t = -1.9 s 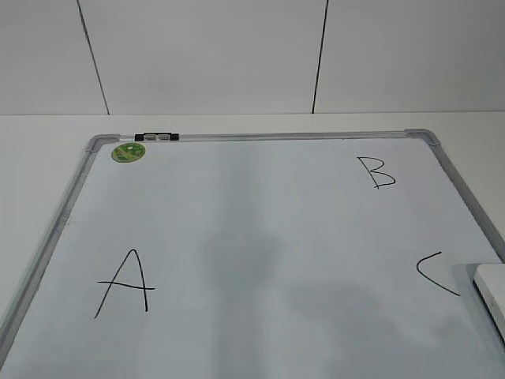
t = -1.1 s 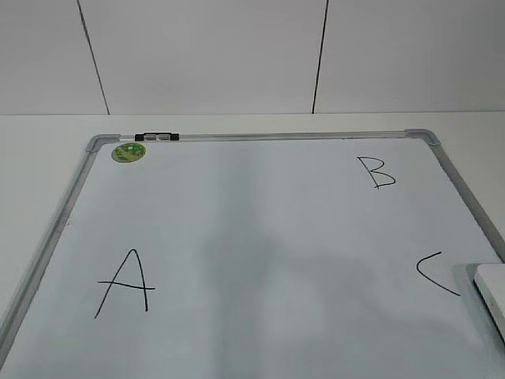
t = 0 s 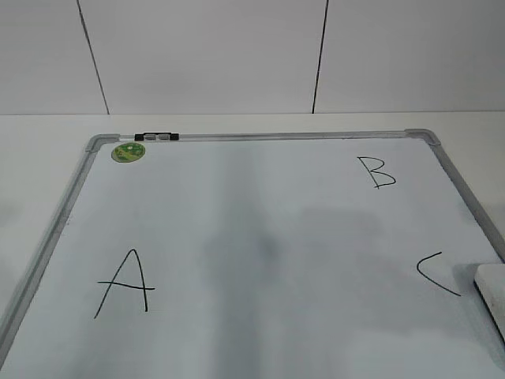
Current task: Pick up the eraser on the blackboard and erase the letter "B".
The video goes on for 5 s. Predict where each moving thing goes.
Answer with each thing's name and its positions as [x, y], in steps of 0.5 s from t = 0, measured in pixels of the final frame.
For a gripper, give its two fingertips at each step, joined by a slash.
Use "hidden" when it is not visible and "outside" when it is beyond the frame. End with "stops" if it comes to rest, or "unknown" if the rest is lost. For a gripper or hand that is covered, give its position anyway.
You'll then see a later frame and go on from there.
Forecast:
robot's left gripper: outside outside [14, 172]/[33, 171] [40, 185]/[58, 185] [50, 201]/[68, 200] [56, 215]/[73, 215] [67, 219]/[78, 219] [74, 219]/[76, 219] stops
robot's right gripper: outside outside outside outside outside outside outside outside outside outside [501, 306]/outside

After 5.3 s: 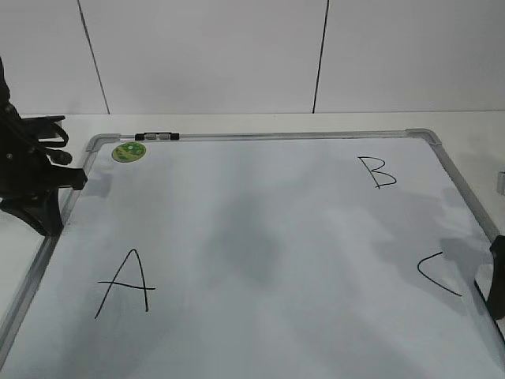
white board eraser: [503, 303] [503, 303] [503, 303] [503, 286] [503, 268] [445, 193] [404, 153] [393, 161] [389, 162] stops
robot's right gripper: [498, 314]/outside [495, 320]/outside [501, 320]/outside [501, 319]/outside [499, 282]/outside [435, 160]/[476, 159] [376, 148]/[410, 147] [371, 156]/[404, 155] [366, 158]/[403, 156] stops

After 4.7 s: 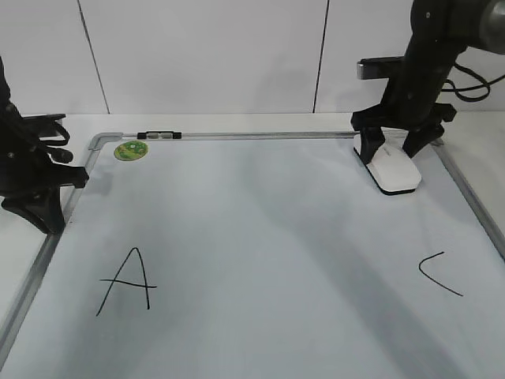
white board eraser: [388, 164] [388, 164] [388, 164] [387, 164] [381, 164] [369, 165] [368, 166] [350, 170] [349, 174] [393, 171] [374, 177]
robot's right gripper: [366, 160]/[403, 155] [368, 160]/[406, 153] [368, 162]/[405, 156] [369, 162]/[403, 156] [363, 161]/[397, 157] [350, 163]/[384, 159] [392, 157]/[428, 156] [327, 168]/[360, 162] [325, 177]/[358, 171] [387, 170]/[423, 165] [372, 174]/[407, 169]

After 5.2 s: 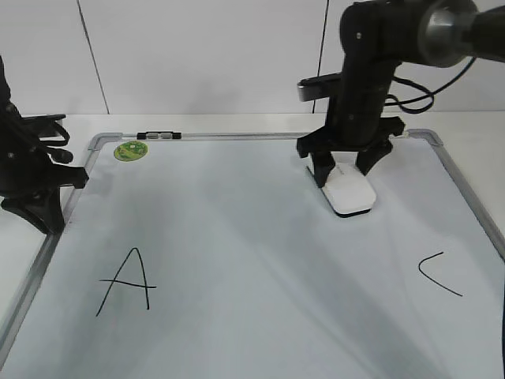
white board eraser: [342, 184] [351, 182] [409, 164] [432, 142] [464, 184] [487, 194] [475, 190] [467, 201] [468, 202] [467, 204] [465, 208]
robot's right gripper: [323, 184]/[357, 176] [339, 179]/[374, 174] [390, 167]/[427, 167] [414, 127]/[455, 127] [439, 183]/[481, 178] [460, 189]/[503, 188] [449, 187]/[490, 186] [444, 198]/[485, 197] [447, 199]/[487, 197] [447, 201]/[486, 199] [442, 201]/[488, 200]

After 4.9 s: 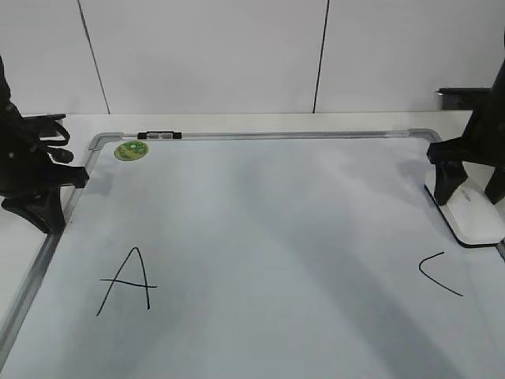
robot's left gripper: [76, 218]/[78, 218] [76, 218]/[78, 218] [69, 218]/[82, 217] [67, 182]/[85, 182] [42, 159]/[62, 158] outside outside stops
robot's right gripper: [442, 201]/[487, 199] [437, 143]/[481, 143] [442, 98]/[487, 103] [467, 49]/outside outside outside outside stops

